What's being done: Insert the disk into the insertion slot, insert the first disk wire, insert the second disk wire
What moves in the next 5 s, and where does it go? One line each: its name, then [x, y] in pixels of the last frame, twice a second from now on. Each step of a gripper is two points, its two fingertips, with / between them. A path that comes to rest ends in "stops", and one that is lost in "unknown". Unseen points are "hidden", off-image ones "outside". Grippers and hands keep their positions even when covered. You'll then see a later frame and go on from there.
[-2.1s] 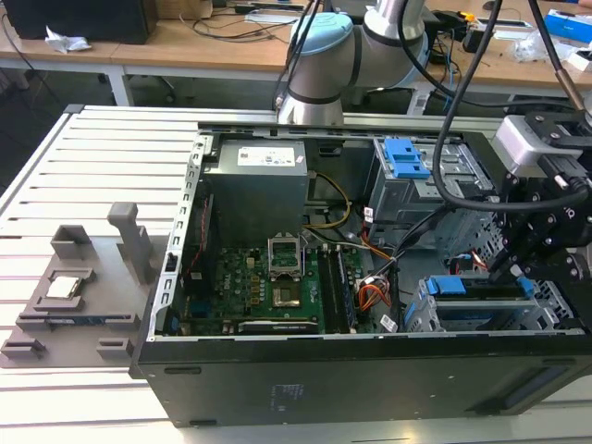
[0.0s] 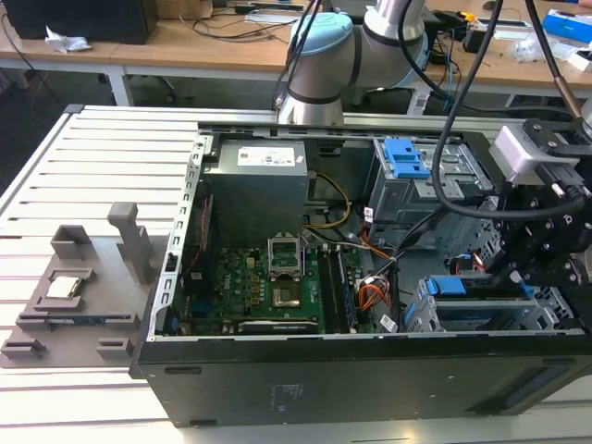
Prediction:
gripper: [500, 269]/[507, 281] [507, 260]/[513, 272] [512, 259]/[514, 263] [514, 259]/[514, 259] [515, 257]/[515, 258] [515, 257]/[515, 258] [515, 257]/[515, 258] [510, 249]/[520, 265] [505, 249]/[514, 265] [488, 250]/[496, 266] [478, 250]/[487, 266]

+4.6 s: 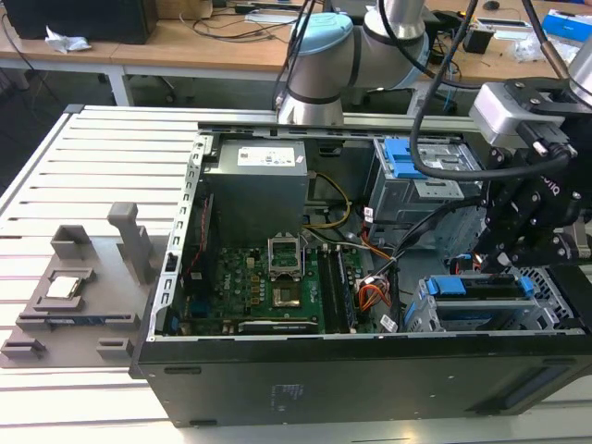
gripper: [486, 250]/[494, 266] [477, 251]/[485, 267] [473, 251]/[481, 268] [465, 242]/[472, 256] [464, 247]/[472, 262] [463, 252]/[472, 266] [464, 255]/[473, 268] [465, 255]/[473, 268] [468, 260]/[470, 263] [469, 260]/[471, 263] [477, 261]/[479, 264]

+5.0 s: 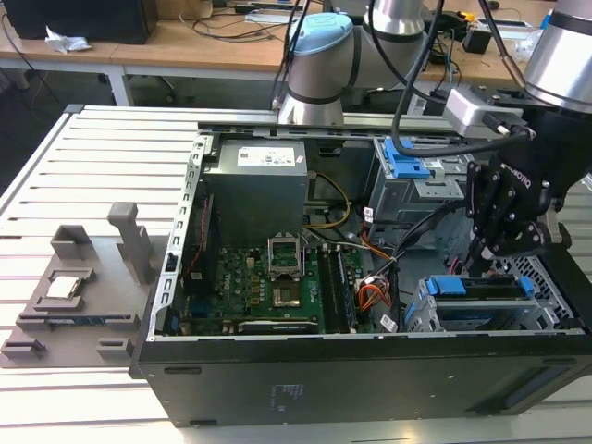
blue SATA data cable connector: [468, 266] [467, 266] [468, 266] [471, 268] [474, 269] [477, 270] stops
gripper: [477, 261]/[479, 264] [477, 263]/[479, 266] [477, 264]/[479, 267] [480, 269]/[482, 272] [482, 266]/[484, 269] [487, 269]/[489, 272] [489, 269]/[491, 272] [490, 267]/[492, 271] [488, 267]/[490, 270] [489, 268]/[491, 272] [488, 273]/[490, 277]

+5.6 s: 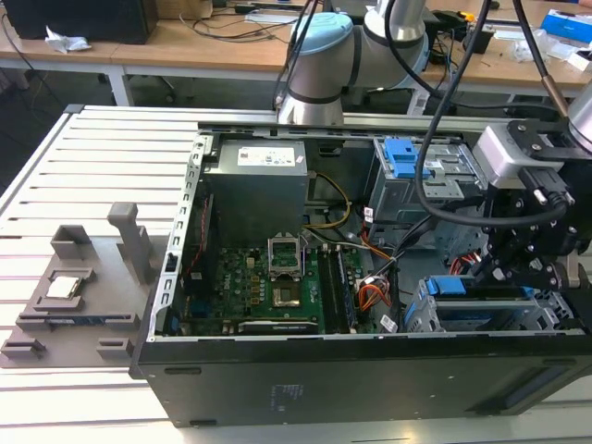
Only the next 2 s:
gripper: [487, 275]/[489, 279] [490, 265]/[495, 275] [497, 257]/[501, 264] [507, 248]/[507, 248] [507, 247]/[507, 248]

